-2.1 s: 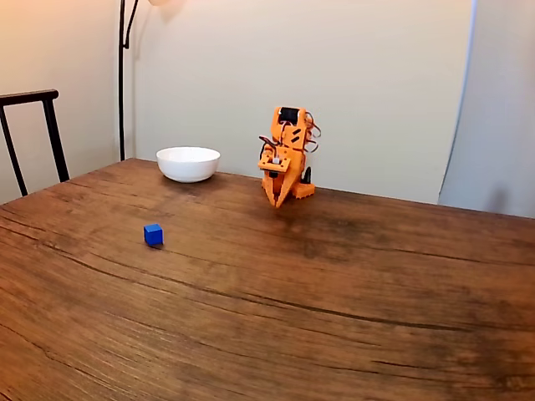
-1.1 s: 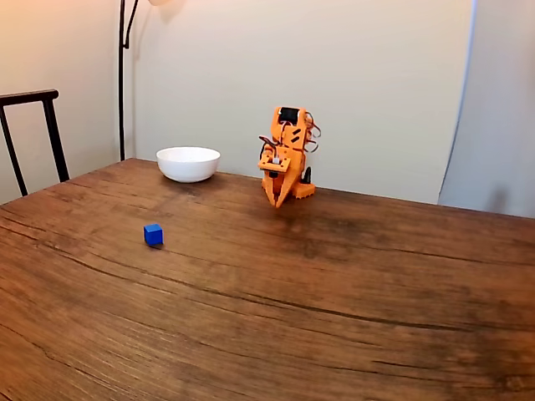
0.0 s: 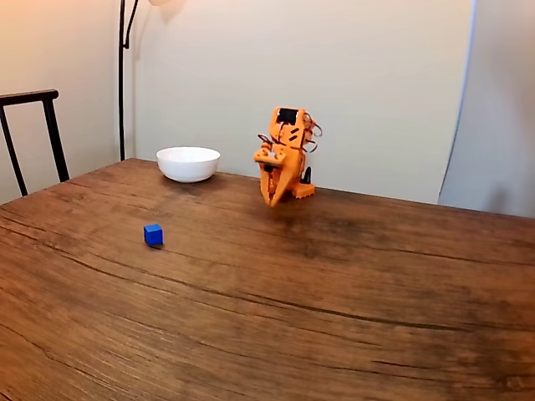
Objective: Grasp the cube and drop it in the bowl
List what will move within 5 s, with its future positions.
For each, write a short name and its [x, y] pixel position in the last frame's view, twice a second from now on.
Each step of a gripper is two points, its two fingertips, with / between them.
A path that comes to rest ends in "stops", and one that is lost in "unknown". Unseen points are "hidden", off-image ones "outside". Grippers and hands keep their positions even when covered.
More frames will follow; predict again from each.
gripper: [270, 198]/[270, 198] [255, 145]/[255, 145] [228, 126]/[228, 126] [205, 143]/[205, 143] [189, 170]/[189, 170] [179, 198]/[171, 195] [170, 216]/[138, 201] [158, 238]/[125, 222] [157, 240]/[126, 225] stops

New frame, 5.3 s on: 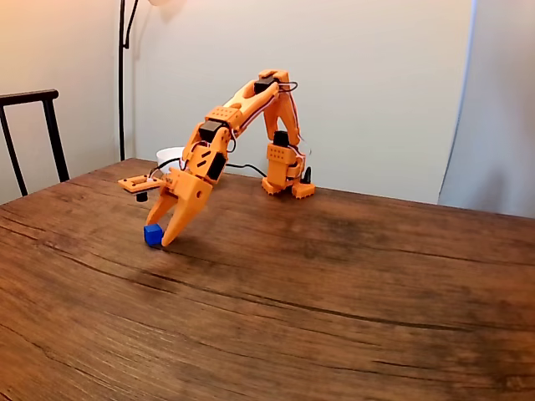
blue cube: [153, 235] [153, 235] [154, 236] [156, 237] [153, 226] [153, 186] [154, 146] [159, 113] [185, 112] [199, 124] [199, 140]
gripper: [154, 244]/[129, 229] [154, 243]/[129, 229] [153, 244]/[139, 236] [154, 244]/[144, 238] [145, 228]/[137, 224] [148, 188]/[141, 185] [150, 139]/[147, 138] [148, 105]/[148, 106] [175, 101]/[177, 102] [187, 120]/[192, 120] [183, 143]/[187, 143]

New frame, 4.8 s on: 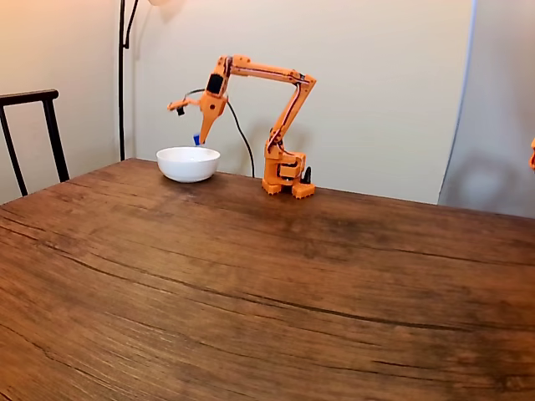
gripper: [185, 136]/[189, 136] [183, 146]/[192, 146] [188, 134]/[198, 135] [206, 127]/[204, 126] [231, 131]/[216, 128] [251, 131]/[248, 131] [261, 135]/[261, 135] [265, 144]/[265, 144] [260, 178]/[260, 178] [267, 202]/[267, 202] [272, 206]/[272, 206]

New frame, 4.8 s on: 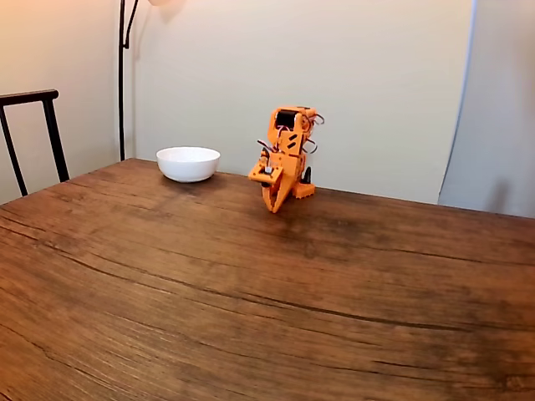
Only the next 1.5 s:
gripper: [270, 209]/[270, 209] [271, 196]/[271, 196] [270, 193]/[270, 193] [275, 194]/[274, 194]

